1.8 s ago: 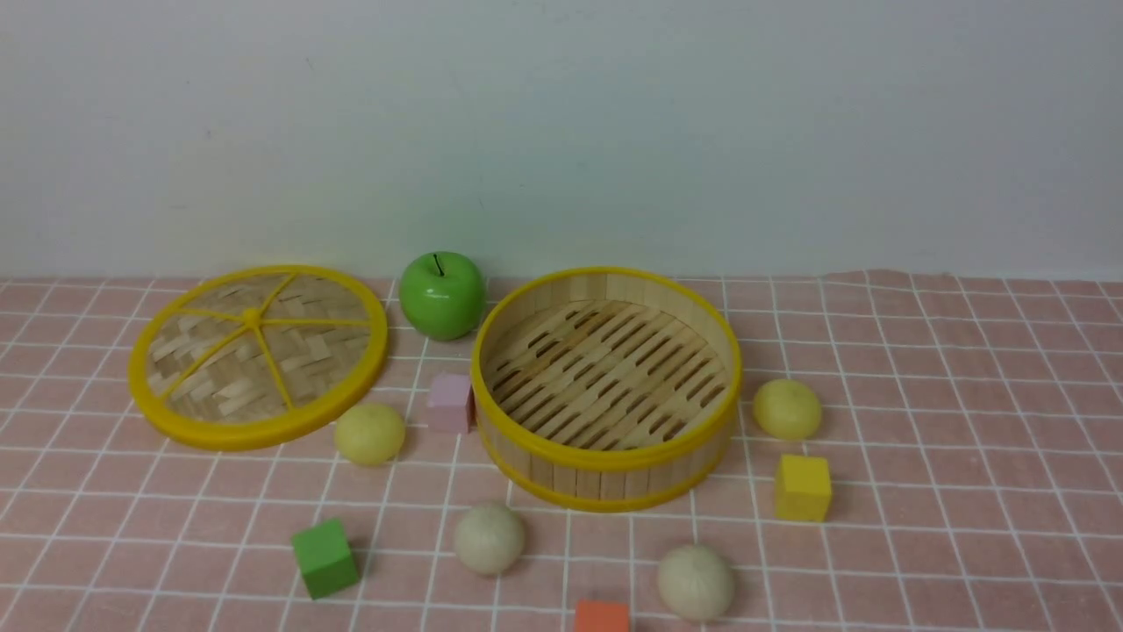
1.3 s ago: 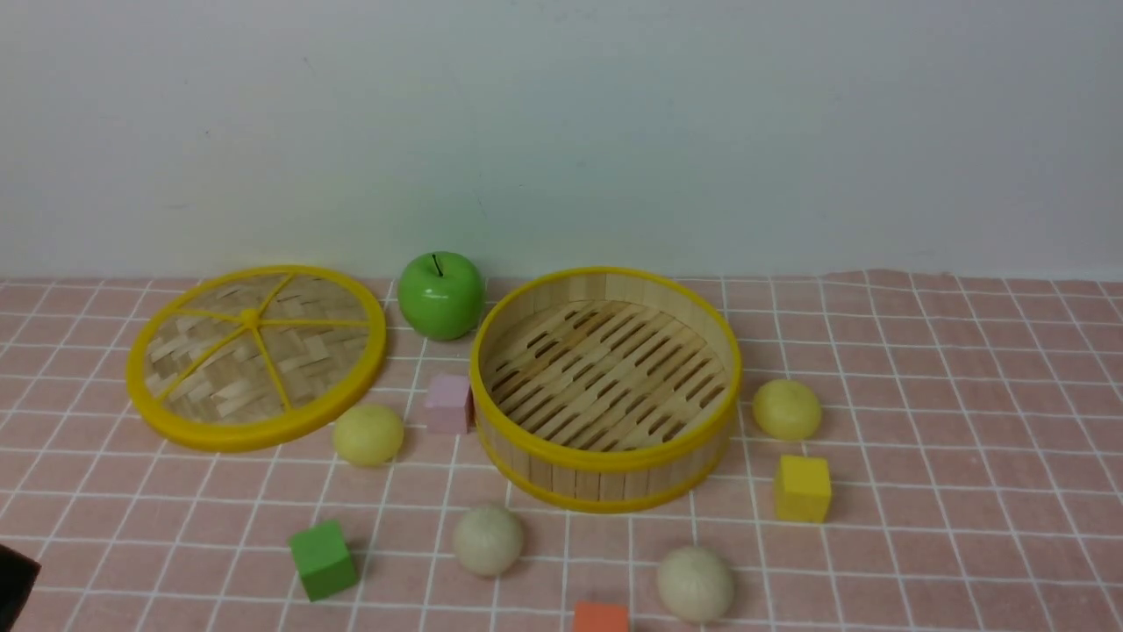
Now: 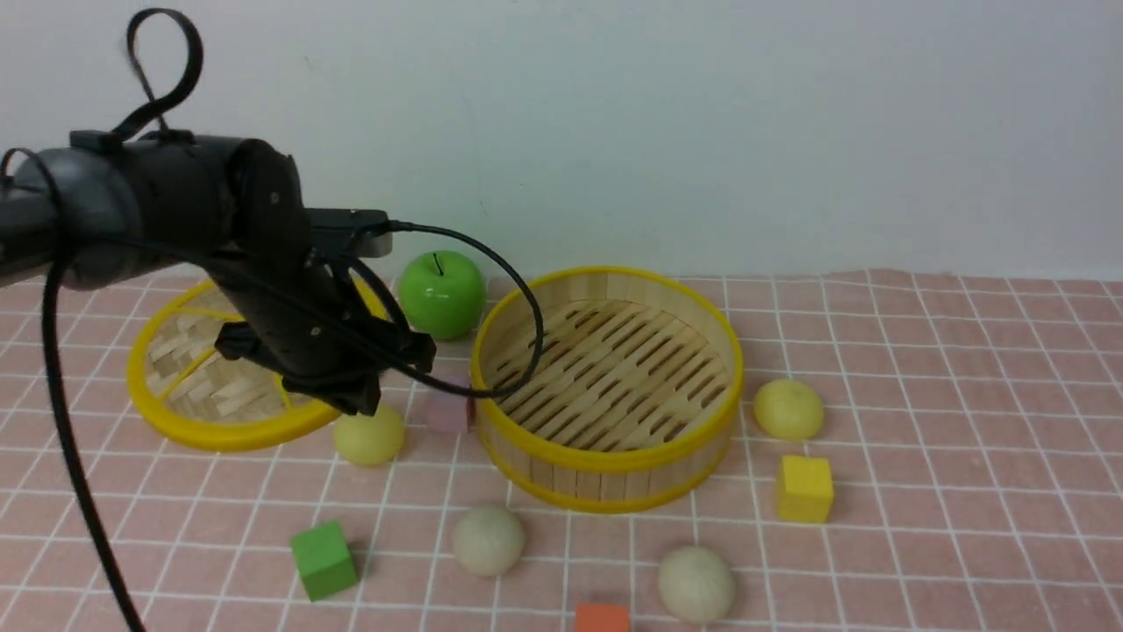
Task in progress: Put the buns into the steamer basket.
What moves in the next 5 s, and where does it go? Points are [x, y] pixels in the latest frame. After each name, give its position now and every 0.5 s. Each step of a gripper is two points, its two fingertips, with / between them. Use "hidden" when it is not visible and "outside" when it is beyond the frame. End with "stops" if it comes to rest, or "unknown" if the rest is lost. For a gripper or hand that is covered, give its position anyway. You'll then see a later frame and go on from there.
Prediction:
yellow bun: [370, 434] [370, 435] [383, 424] [467, 361] [568, 376] stops
white bun: [490, 539] [490, 539] [490, 539] [490, 539] [490, 539] [490, 539] [490, 539] [487, 540] [483, 542] [581, 419] [611, 400]
robot's left gripper: [357, 400]/[370, 401] [353, 399]/[389, 400] [367, 414]/[369, 414] [527, 316]/[527, 316] [567, 352]/[577, 354] [532, 274]/[586, 282] [499, 531]/[517, 540] [476, 513]/[514, 530] [490, 531]/[492, 532] [581, 368]/[583, 368] [623, 412]/[624, 413]

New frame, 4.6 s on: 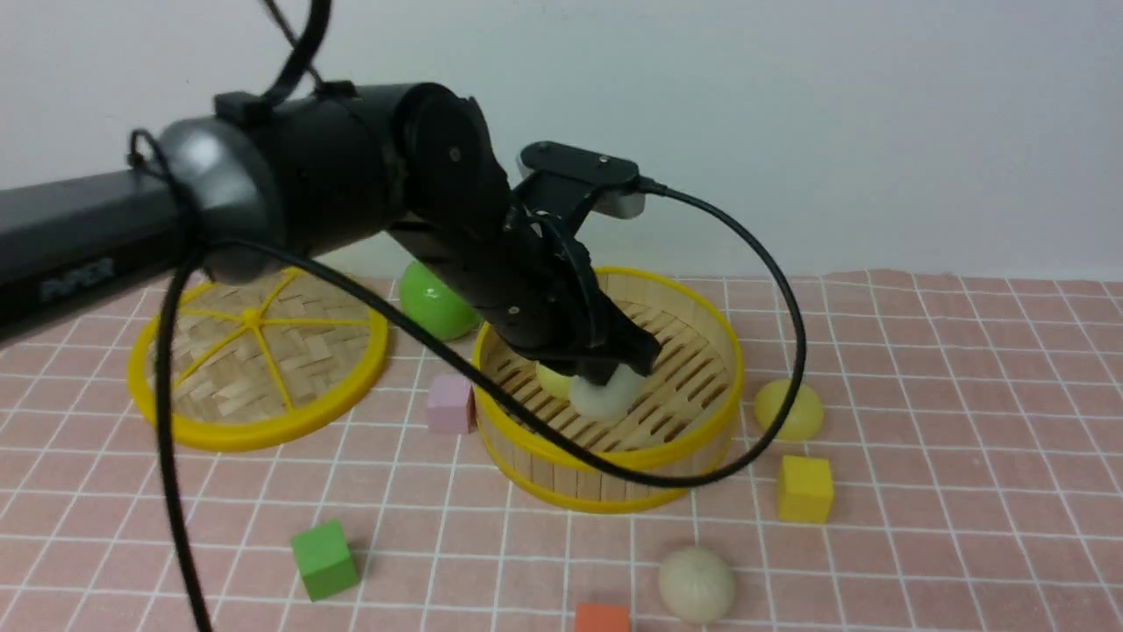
white bun: [605, 388] [613, 404] [620, 419] [625, 428] stops
robot's left gripper: [602, 366]/[604, 366] [621, 419]/[624, 420] [609, 346]/[665, 368] [554, 369]/[554, 369] [237, 459]/[237, 459] [69, 619]/[69, 619] outside stops
robot's right gripper: outside outside outside outside outside outside outside outside [758, 599]/[763, 595] [664, 566]/[704, 545] [685, 592]/[699, 583]

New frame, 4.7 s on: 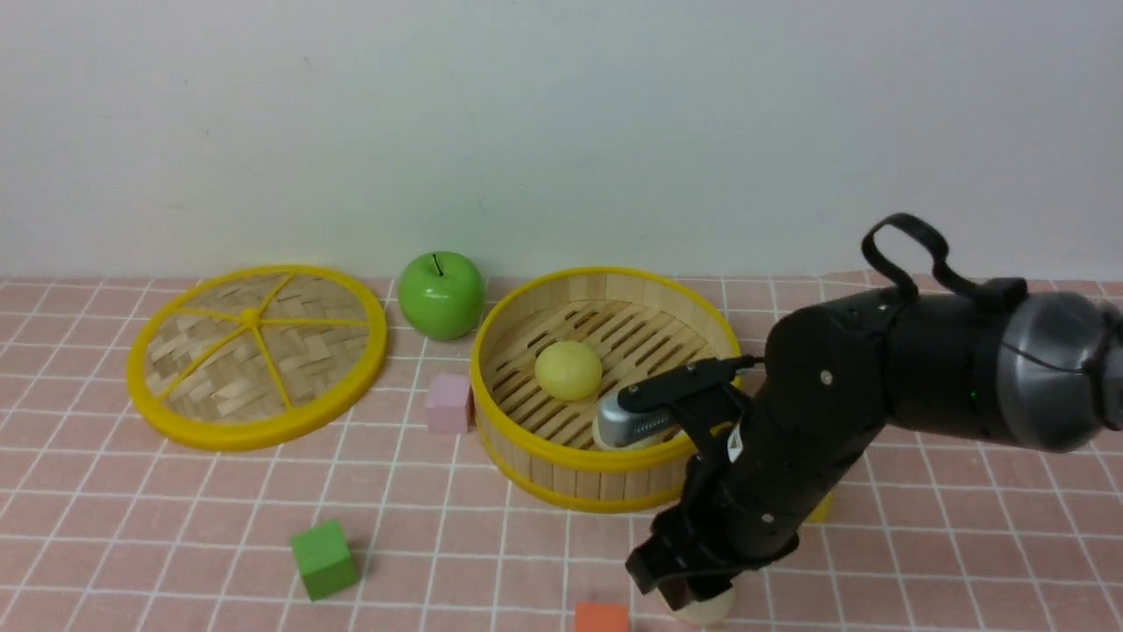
white bun: [700, 586] [698, 559] [683, 419] [679, 370] [676, 377] stops
yellow bun: [788, 409] [788, 409] [788, 409] [788, 409] [788, 409] [788, 409] [788, 409] [808, 389] [683, 312] [635, 327] [629, 330]
robot's right gripper: [664, 596]/[704, 574] [706, 581]/[708, 579] [680, 388]/[683, 386] [680, 364]/[683, 362] [652, 375]/[688, 359] [795, 356]/[831, 345] [769, 389]/[799, 382] [792, 381]/[794, 380] [686, 255]/[687, 255] [625, 308]/[638, 305] [630, 272]/[678, 260]

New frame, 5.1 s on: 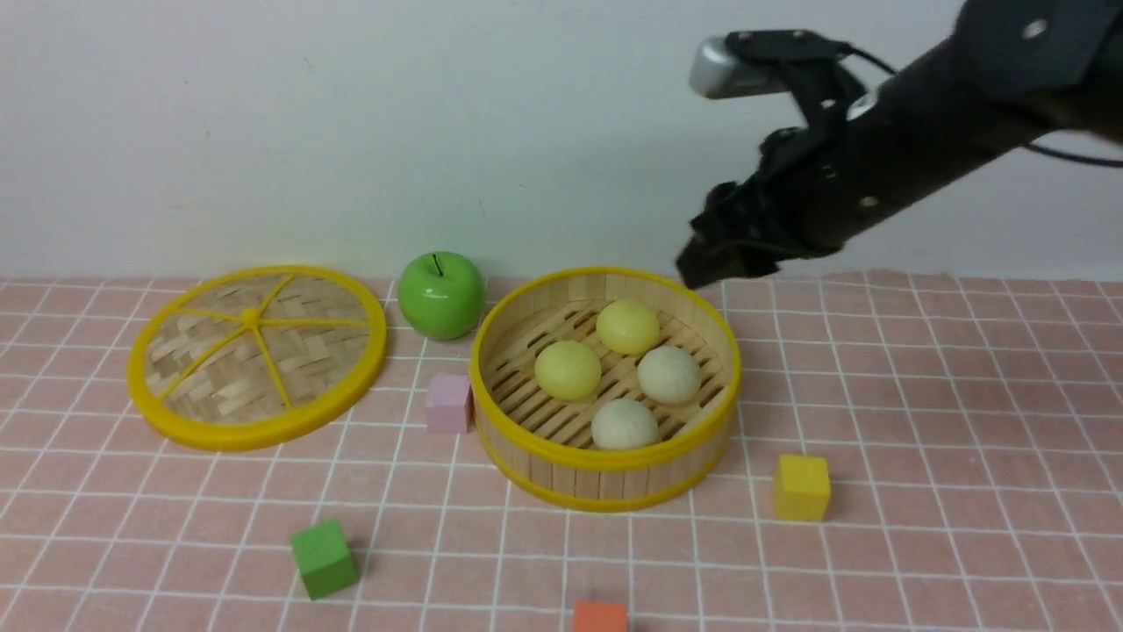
robot's left gripper: outside outside outside outside outside outside [5, 600]/[31, 609] outside stops
robot's right gripper: [678, 274]/[719, 264] [1055, 436]/[1059, 434] outside outside outside outside outside stops

